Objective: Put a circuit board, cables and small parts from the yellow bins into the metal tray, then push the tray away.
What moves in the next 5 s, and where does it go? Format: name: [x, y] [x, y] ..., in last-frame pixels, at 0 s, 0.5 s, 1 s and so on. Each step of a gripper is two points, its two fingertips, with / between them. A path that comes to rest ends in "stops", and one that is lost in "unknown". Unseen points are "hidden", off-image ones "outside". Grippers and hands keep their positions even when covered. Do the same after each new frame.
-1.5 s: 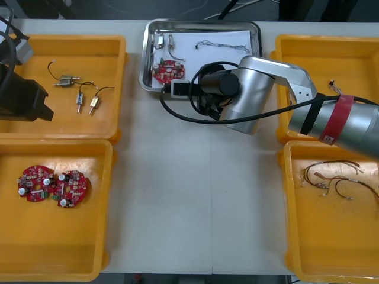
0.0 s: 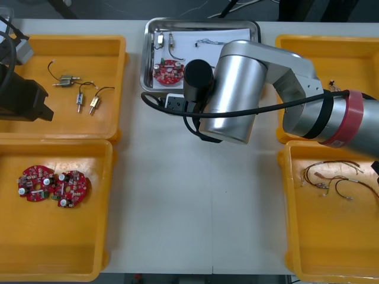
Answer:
robot's right gripper: [208, 129]/[211, 109] [223, 123]/[234, 105] [255, 111]/[274, 99] [300, 128]/[323, 126] [341, 131]/[365, 135] [367, 147]/outside [372, 158]/outside stops

